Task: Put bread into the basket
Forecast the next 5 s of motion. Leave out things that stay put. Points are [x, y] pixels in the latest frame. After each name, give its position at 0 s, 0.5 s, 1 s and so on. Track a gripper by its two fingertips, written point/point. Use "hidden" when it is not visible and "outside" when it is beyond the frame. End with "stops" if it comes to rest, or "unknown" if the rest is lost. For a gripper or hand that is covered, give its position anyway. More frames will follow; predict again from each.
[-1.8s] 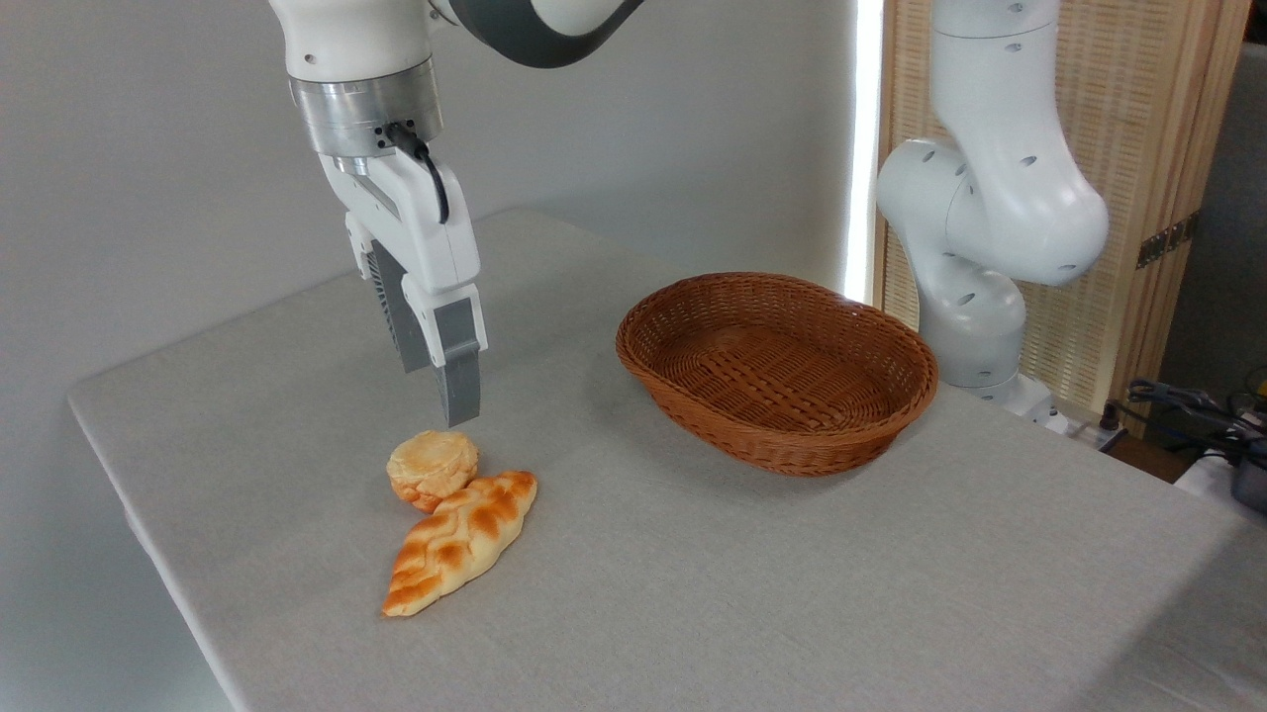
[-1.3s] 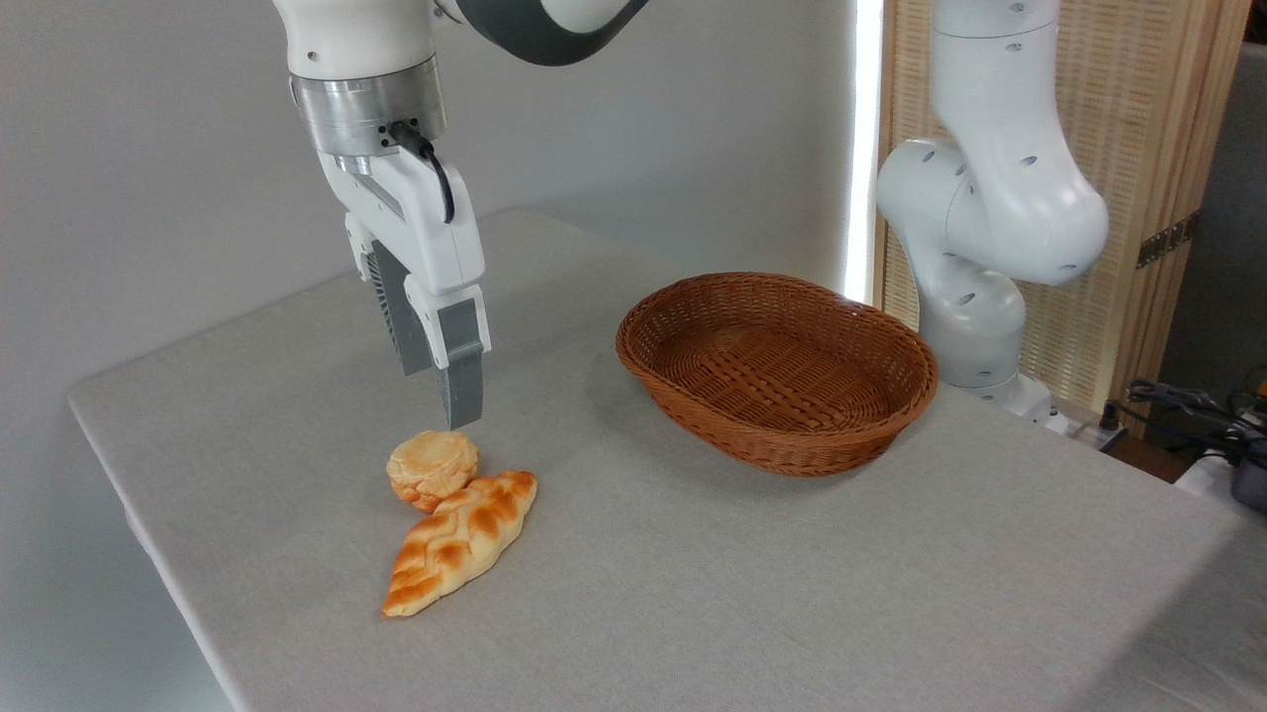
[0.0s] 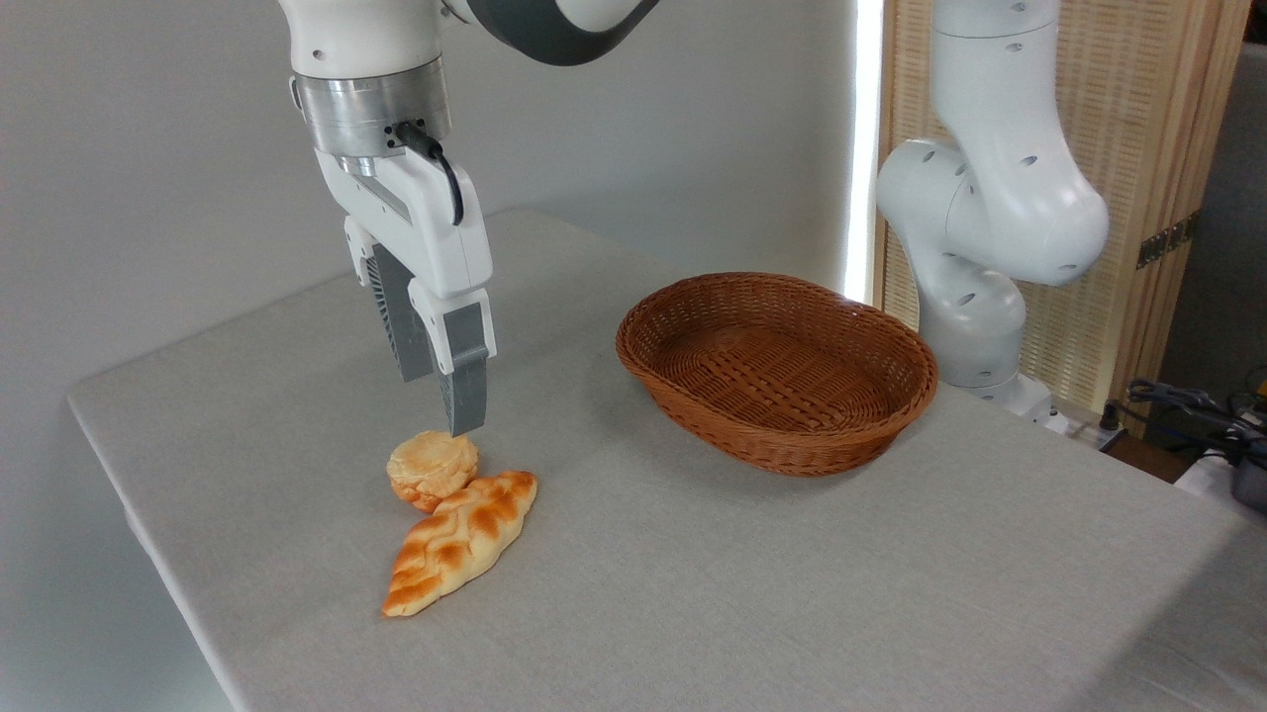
robot gripper: [467, 427]/[416, 376] [467, 427]/[416, 376] [467, 427]/[416, 376] [459, 427]/[412, 376] [450, 428]/[408, 377] [443, 433]/[407, 382] [439, 434]/[403, 384] [436, 437]/[398, 388] [434, 432]/[395, 384] [416, 452]/[392, 401] [423, 467]/[404, 418]

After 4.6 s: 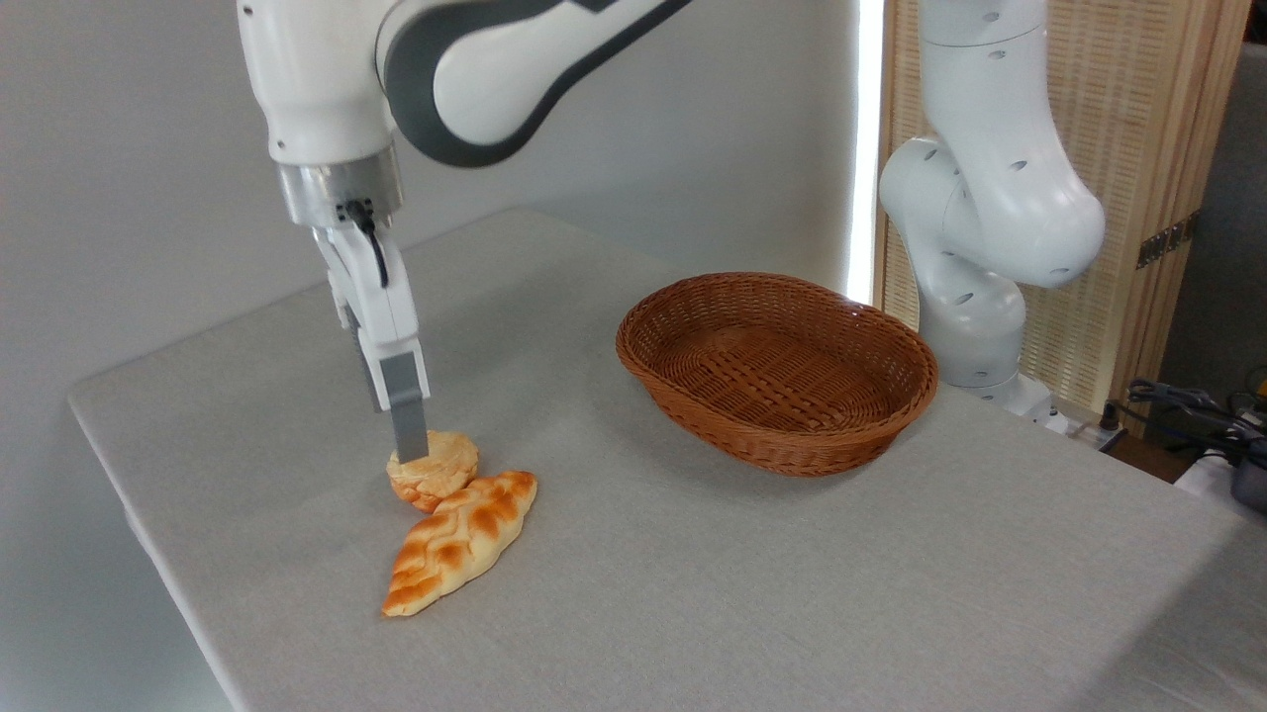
round bread bun: [432, 471] [432, 471] [432, 471] [434, 473] [429, 467] [416, 431] [501, 324] [620, 295] [679, 299] [733, 326] [752, 346]
robot gripper: [412, 457]/[392, 405] [426, 470]/[407, 421] [439, 484]/[421, 436] [440, 489]/[425, 448] [436, 480]/[421, 444] [426, 441]/[410, 409] [515, 330]/[485, 303] [639, 299]/[602, 277] [703, 309]/[657, 291] [677, 313]/[626, 286] [618, 335]/[564, 298]

